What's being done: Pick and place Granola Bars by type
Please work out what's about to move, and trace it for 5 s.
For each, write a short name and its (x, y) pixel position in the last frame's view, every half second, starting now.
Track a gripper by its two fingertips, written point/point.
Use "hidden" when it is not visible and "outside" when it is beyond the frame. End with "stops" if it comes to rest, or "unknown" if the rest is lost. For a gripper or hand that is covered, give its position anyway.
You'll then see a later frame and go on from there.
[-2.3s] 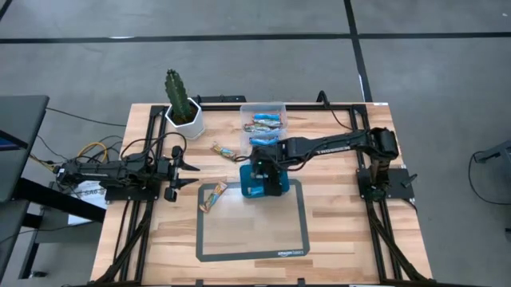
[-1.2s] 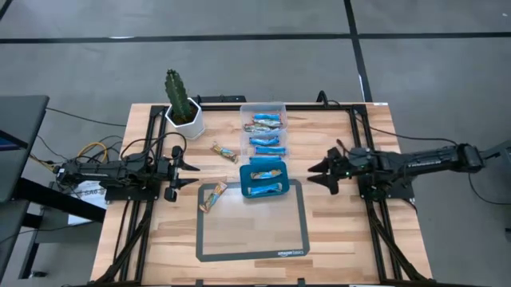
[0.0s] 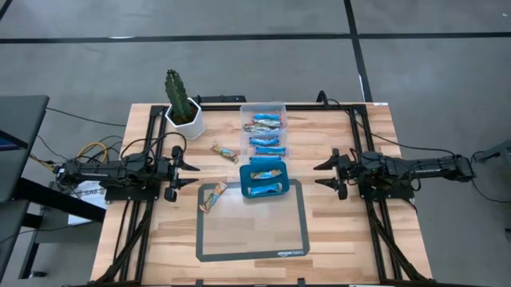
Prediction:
robot's left gripper: (200, 171)/(199, 179) (200, 171)/(199, 179) (200, 173)/(198, 177) (200, 163)/(201, 168) (223, 159)/(226, 164) (225, 146)/(226, 155) (225, 148)/(224, 159) (230, 148)/(229, 158) (229, 156)/(228, 162) (228, 153)/(228, 154) (241, 150)/(241, 152)

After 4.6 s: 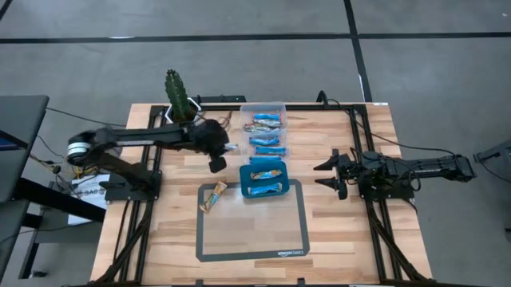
tan and blue granola bar: (223, 143) (238, 159) (257, 172) (267, 173) (267, 183) stops
tan and blue granola bar: (213, 196) (213, 196) (213, 196) (213, 196) (213, 196) (213, 196) (213, 196) (213, 196) (213, 195) (212, 194) (227, 182)
robot's left gripper: (227, 149)/(227, 150) (247, 159)/(247, 161) (260, 173)/(260, 174) (269, 172)/(269, 173) (268, 172)/(268, 178) (246, 169)/(249, 175) (216, 176)/(221, 180) (207, 191)/(212, 195) (213, 196)/(218, 200) (215, 196)/(217, 198) (222, 189)/(223, 190)

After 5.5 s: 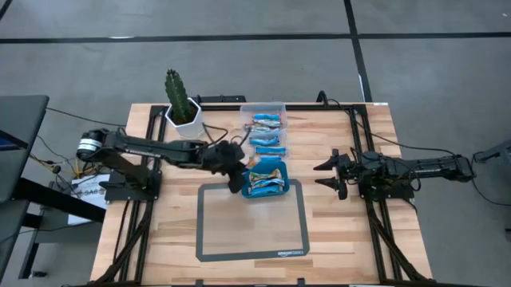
tan and blue granola bar: (245, 168) (258, 174) (267, 181) stops
robot's left gripper: (246, 168)/(247, 169) (269, 178)/(270, 179) (265, 181)/(265, 183) (258, 180)/(259, 186) (223, 186)/(223, 192) (204, 186)/(203, 192) (199, 177)/(198, 184) (199, 163)/(199, 169) stops

